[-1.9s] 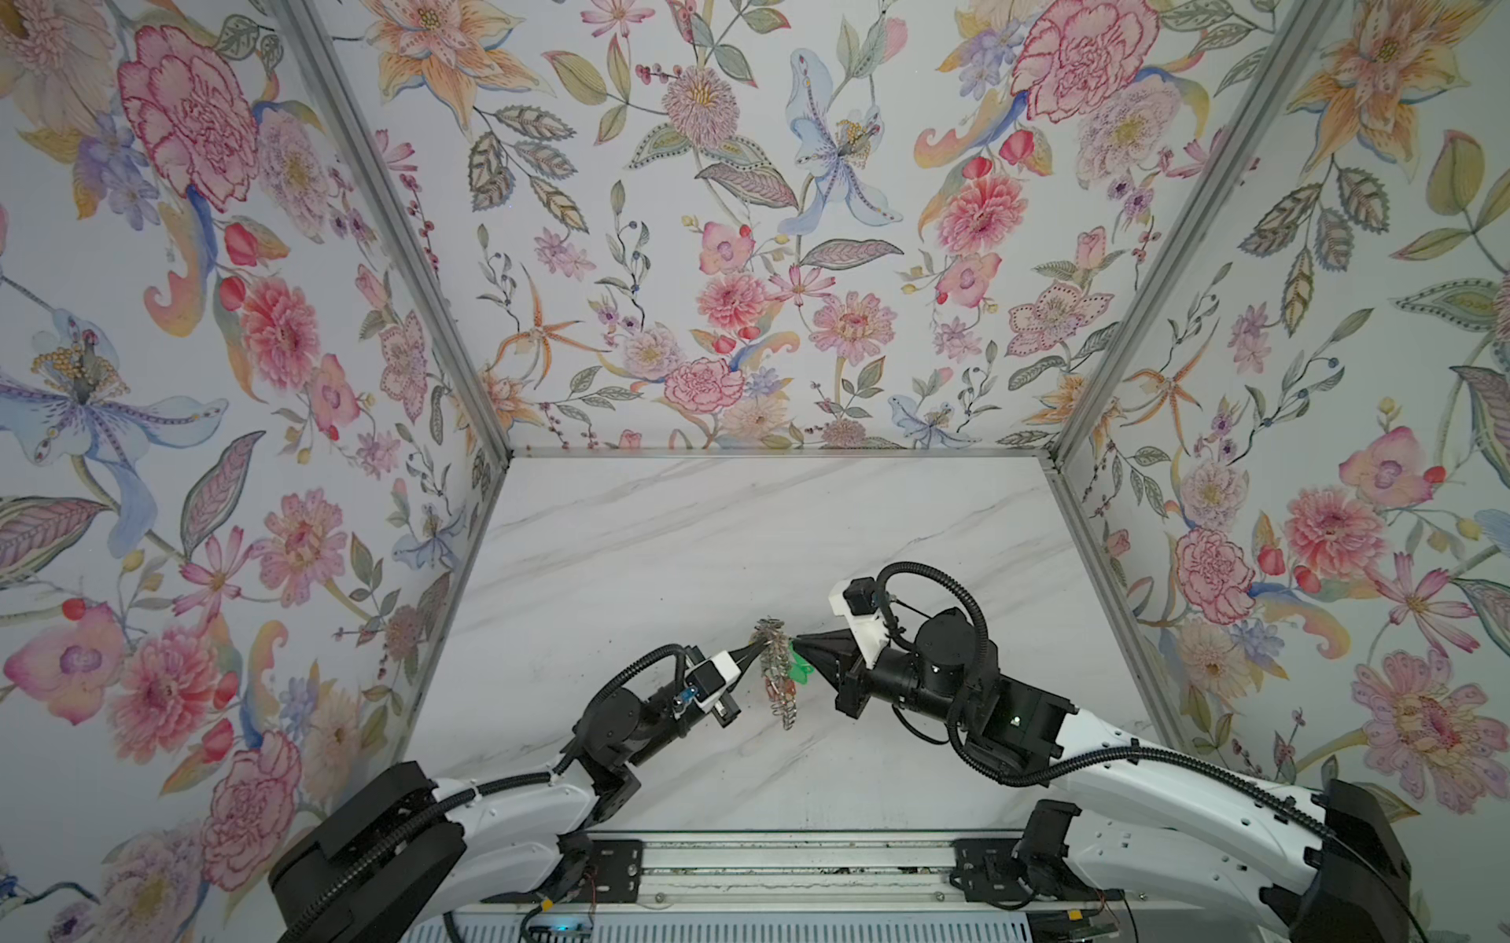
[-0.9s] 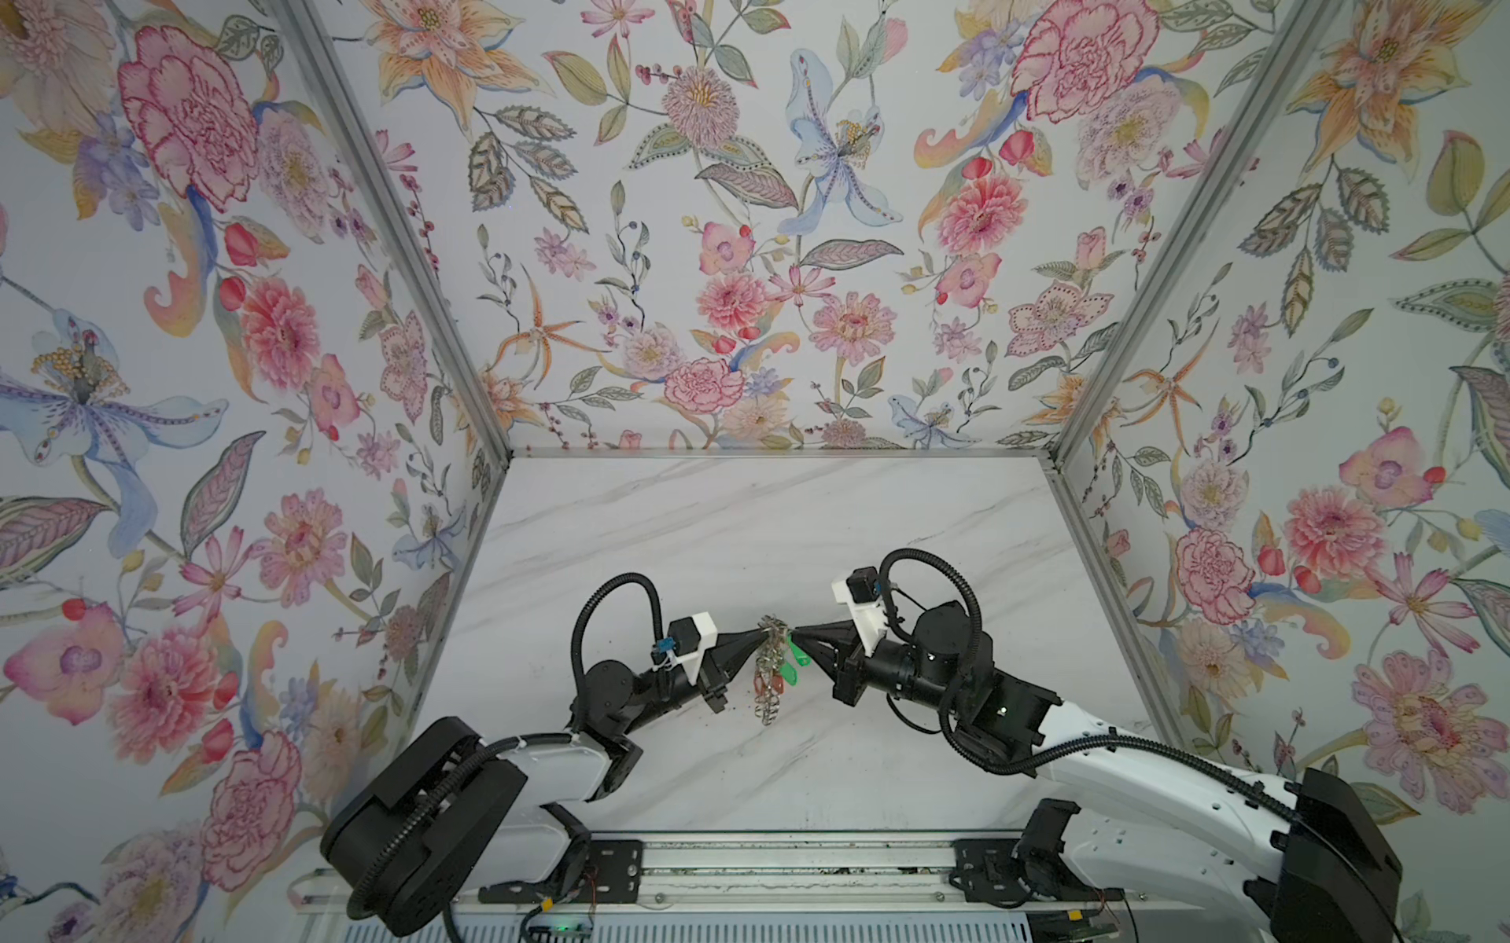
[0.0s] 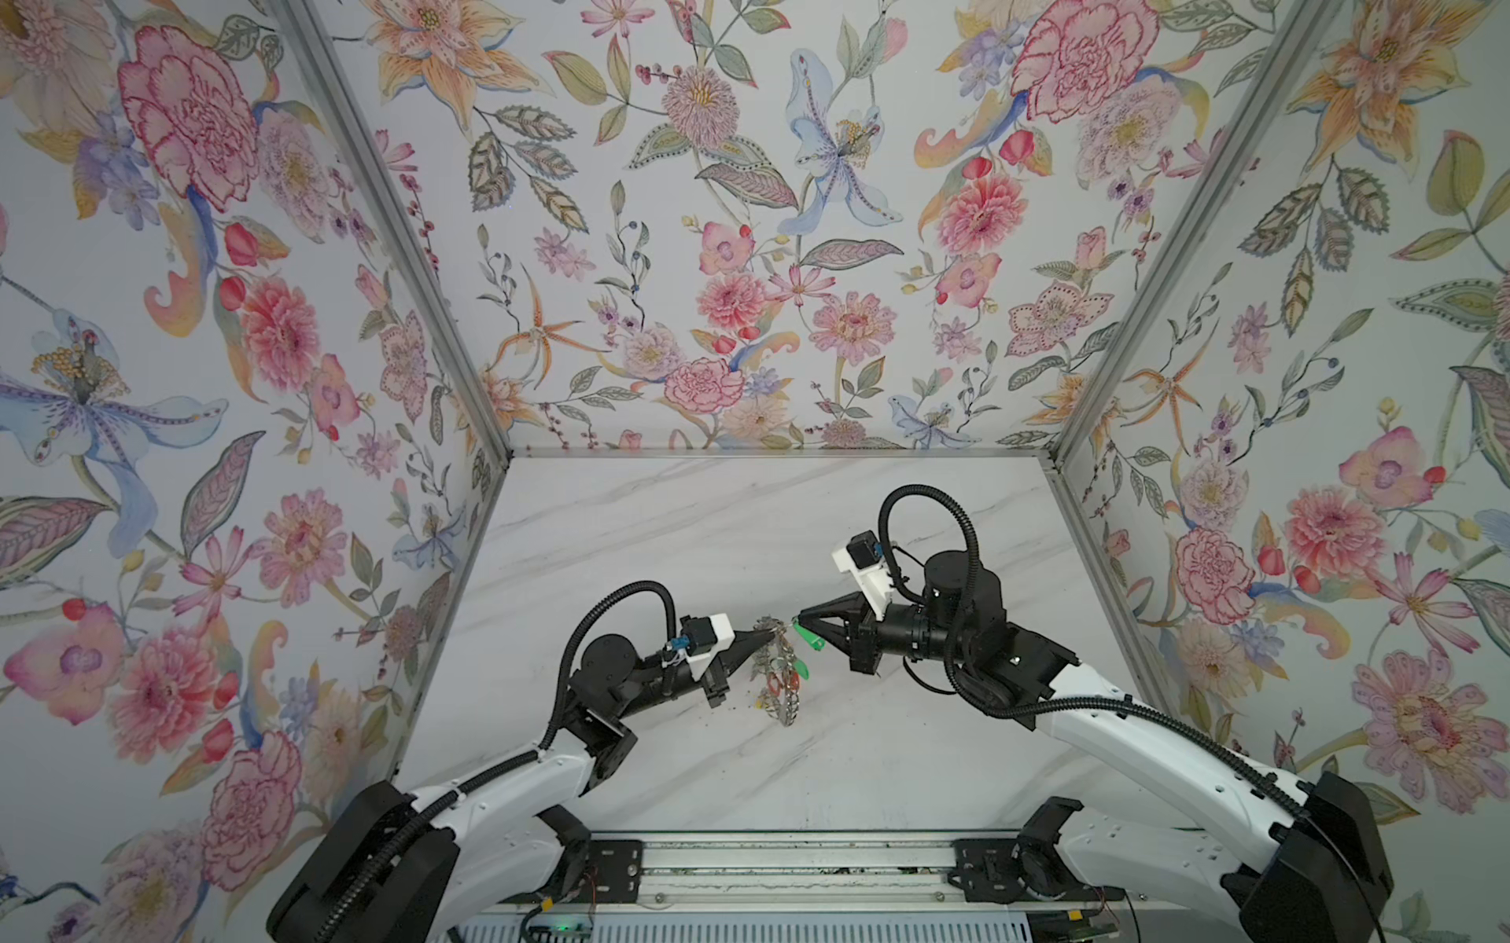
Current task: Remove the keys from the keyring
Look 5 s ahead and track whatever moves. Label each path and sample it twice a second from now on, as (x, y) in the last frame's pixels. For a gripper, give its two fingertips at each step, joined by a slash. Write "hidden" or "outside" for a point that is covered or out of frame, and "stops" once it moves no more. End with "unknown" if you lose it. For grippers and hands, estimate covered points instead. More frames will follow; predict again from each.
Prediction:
large metal keyring with colored key tags: (779, 670) (785, 661) (792, 653) (797, 651) (804, 644) (808, 643) (811, 645) (814, 641) (810, 669) stops
robot's left gripper: (772, 633)/(772, 634) (776, 626)/(776, 627) (782, 623)/(783, 624) (787, 619)/(788, 620) (793, 613)/(794, 614) (800, 612)/(800, 613) (807, 612)/(808, 613) (807, 608)/(807, 609) (810, 638)/(810, 638) stops
robot's right gripper: (804, 613)/(805, 613) (804, 598)/(804, 598) (808, 593)/(808, 592) (806, 586)/(806, 586) (805, 581)/(806, 581) (795, 584)/(795, 584) (790, 580)/(791, 579) (782, 577)/(784, 576) (758, 547)/(768, 538) (828, 604)/(835, 597) (830, 639)/(844, 625)

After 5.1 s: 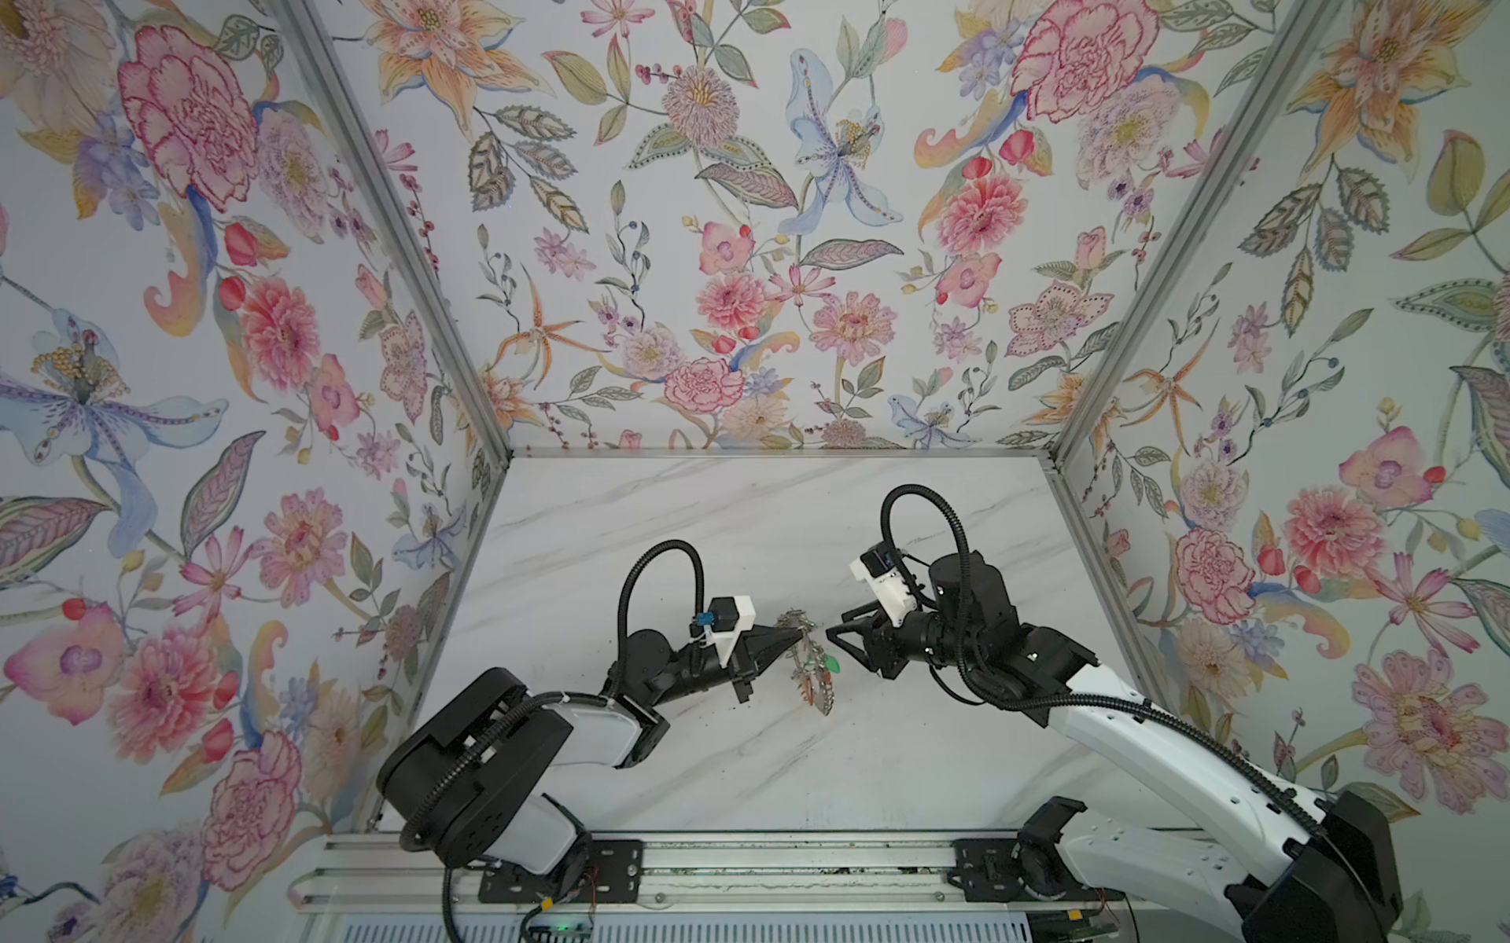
large metal keyring with colored key tags: (809, 662) (808, 674) (807, 670) (808, 670) (809, 671) (811, 672) (810, 674) (809, 675) (794, 678) (779, 683) (791, 671)
robot's right gripper: (828, 633)/(842, 619) (810, 638)/(823, 623) (807, 631)/(815, 621) (808, 632)/(817, 621) (812, 631)/(822, 620) (806, 632)/(815, 620) (797, 630)/(809, 614) (797, 633)/(811, 614) (798, 639)/(813, 618) (788, 639)/(802, 620) (782, 642)/(795, 623)

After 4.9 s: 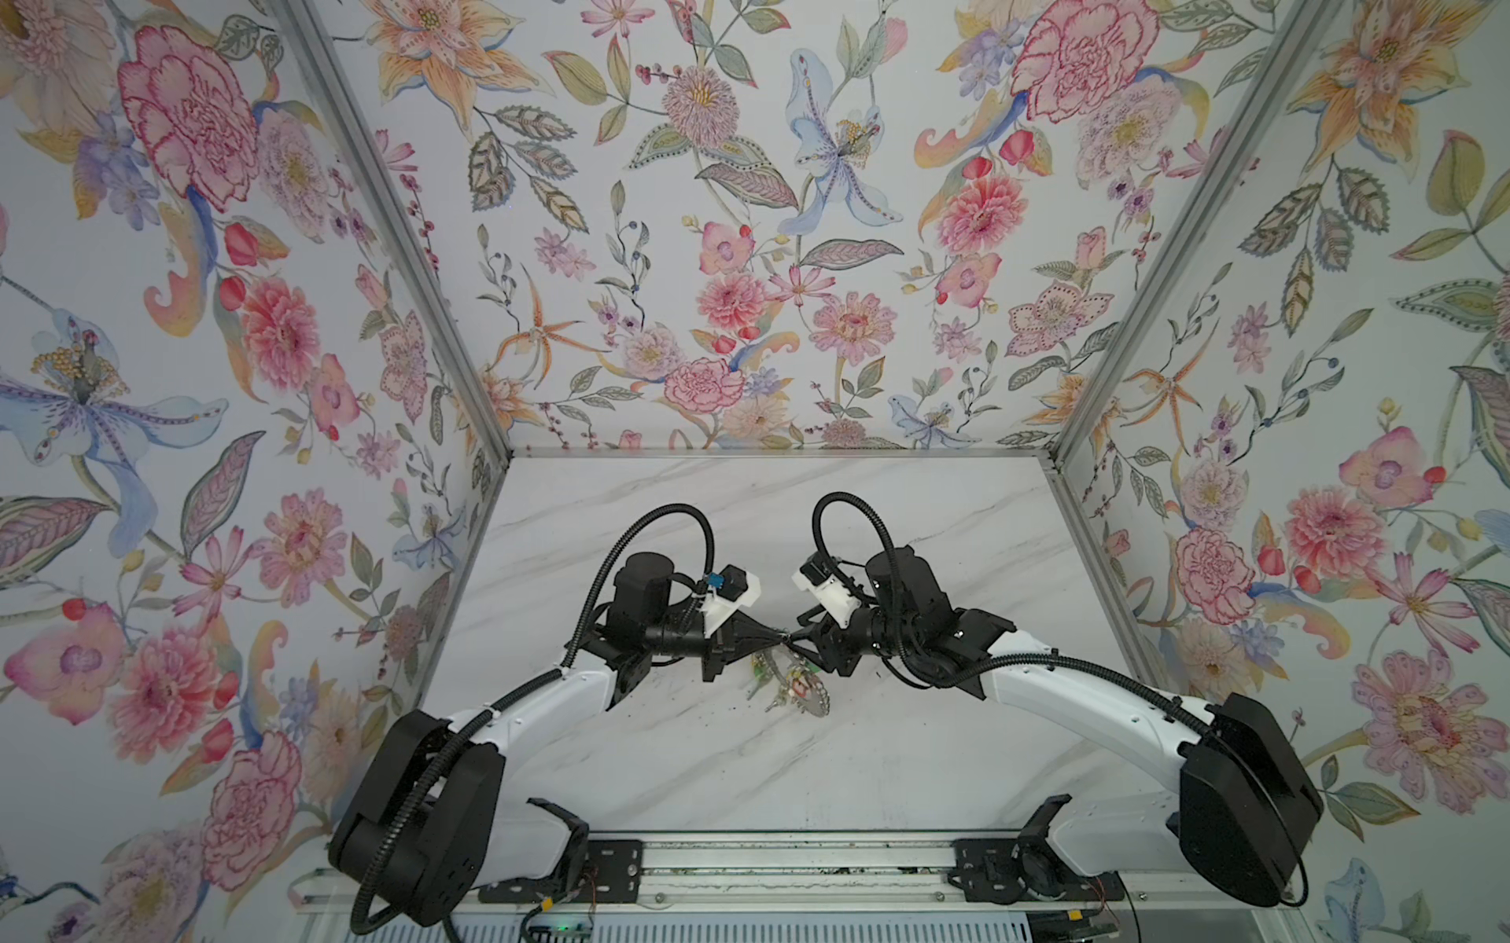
large metal keyring with colored key tags: (795, 674) (775, 656) (768, 650) (770, 654) (771, 658) (780, 662) (771, 657) (760, 651) (766, 657) (774, 658) (782, 657)

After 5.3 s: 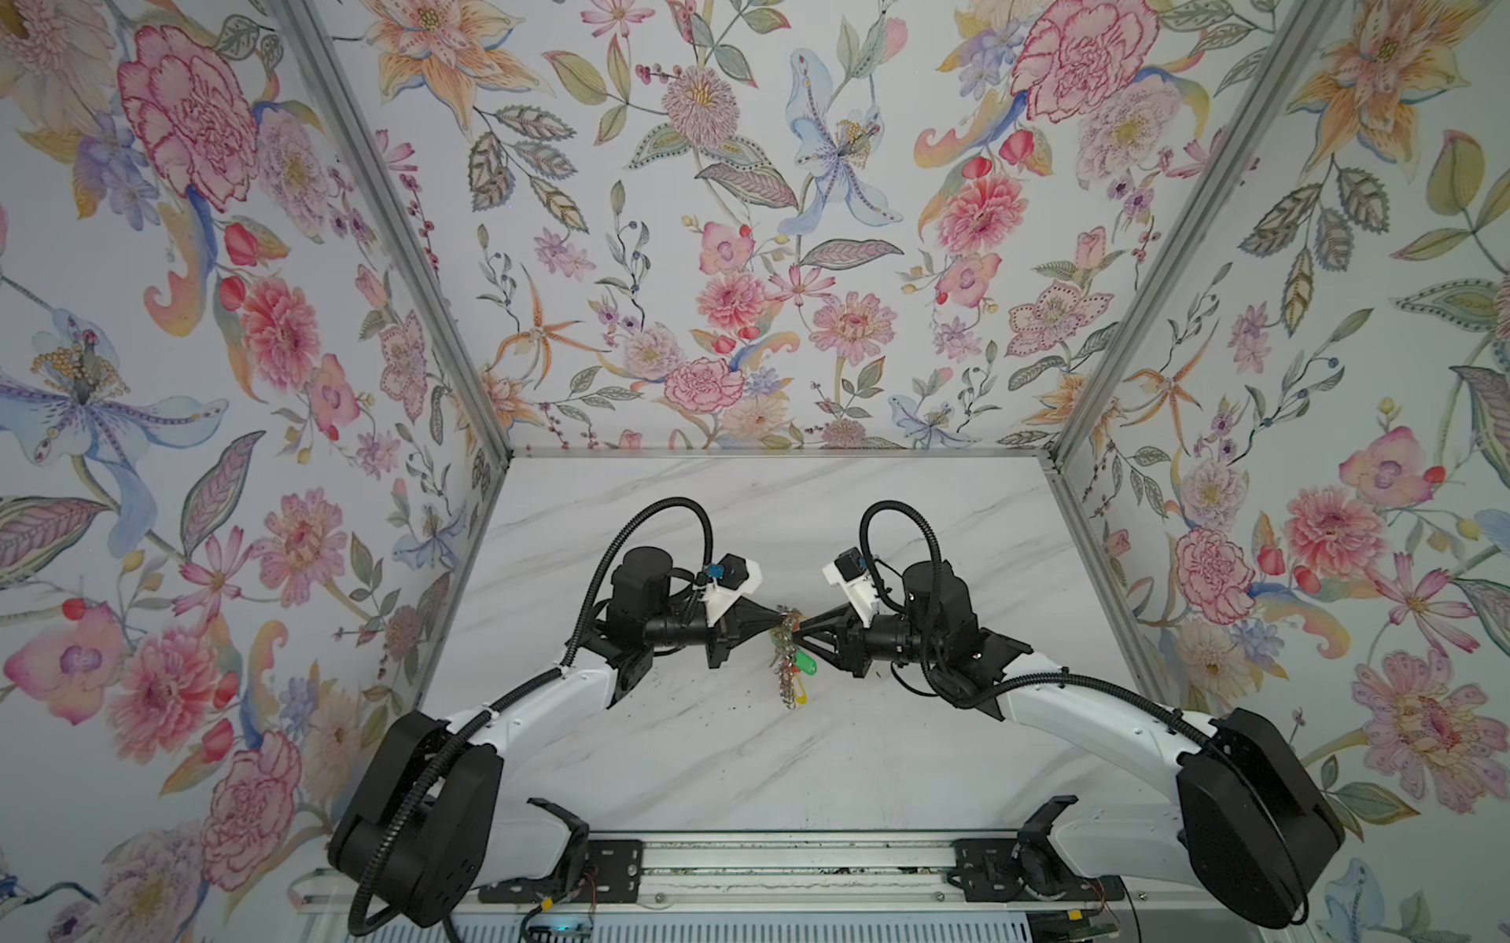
robot's right gripper: (794, 635)/(800, 627) (783, 632)/(790, 623) (780, 632)/(783, 630) (793, 629)/(794, 628) (803, 624)/(803, 623) (809, 618)/(810, 618) (814, 610)/(815, 610) (814, 601)/(815, 600) (814, 598)/(815, 598) (812, 596)/(813, 595) (801, 604)/(802, 604)

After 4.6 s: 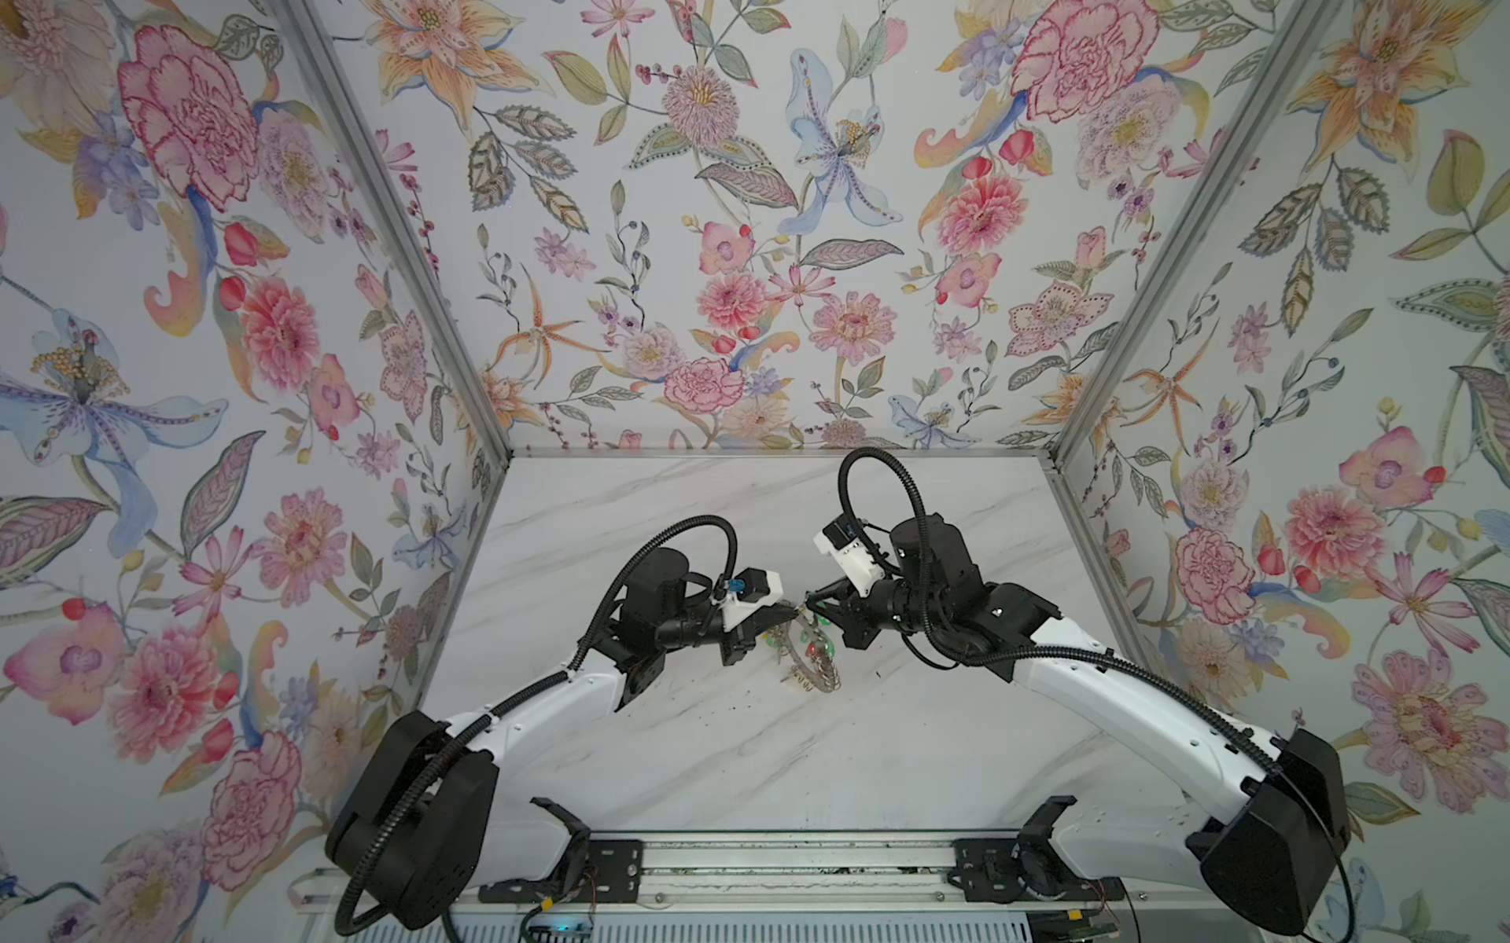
large metal keyring with colored key tags: (807, 651) (805, 658) (805, 662) (802, 658) (774, 608) (802, 596) (793, 594) (789, 582) stops
robot's left gripper: (797, 617)/(798, 618) (798, 623)/(798, 624) (797, 628)/(797, 629) (793, 621)/(795, 624) (789, 628)/(801, 655) (794, 635)/(809, 666) (845, 652)/(864, 687) (792, 606)/(822, 632) (799, 602)/(832, 627) (787, 577)/(829, 597) (787, 579)/(820, 603)
robot's right gripper: (809, 598)/(809, 597) (798, 609)/(799, 609) (792, 618)/(792, 617) (788, 610)/(788, 609) (787, 571)/(788, 571) (797, 556)/(798, 555) (810, 534)/(811, 534) (815, 539)/(816, 539) (825, 544)/(826, 543) stops

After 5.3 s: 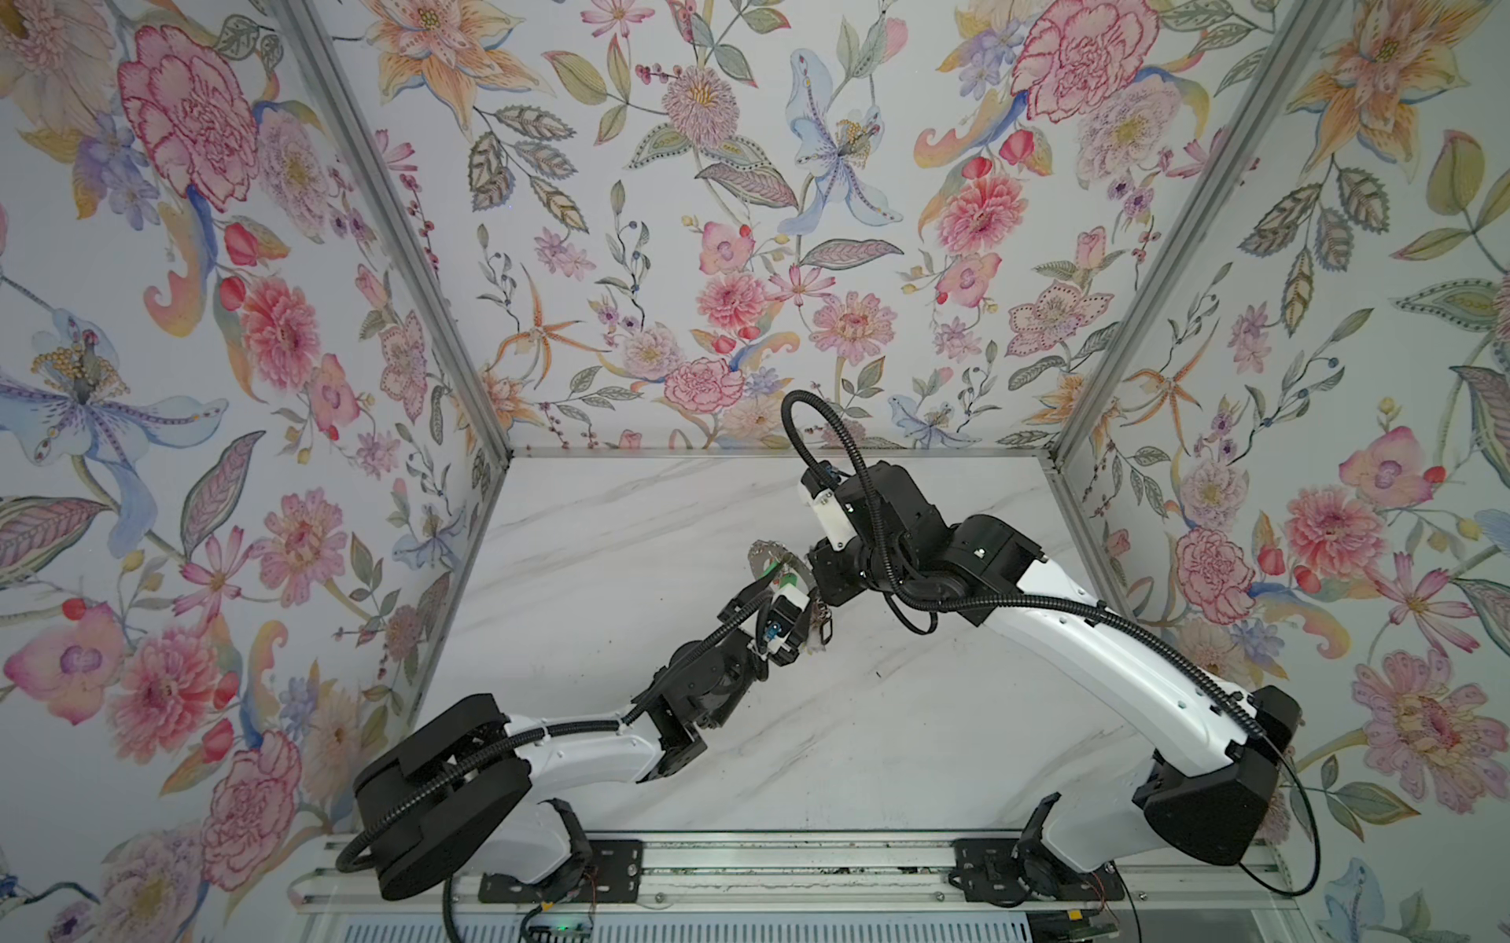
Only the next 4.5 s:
large metal keyring with colored key tags: (790, 580) (797, 585) (800, 587) (788, 589) (777, 618) (789, 622) (793, 620) stops
robot's left gripper: (784, 564)/(815, 588) (797, 567)/(814, 583) (807, 565)/(808, 566) (807, 568)/(808, 569) (796, 596)/(797, 597) (787, 598)/(788, 599) (788, 596)/(791, 600) (783, 593)/(797, 614) (799, 591)/(810, 608) (801, 601)/(801, 602)
robot's right gripper: (813, 557)/(814, 557) (812, 562)/(813, 562) (812, 563)/(813, 563) (826, 563)/(827, 563) (812, 586)/(813, 585) stops

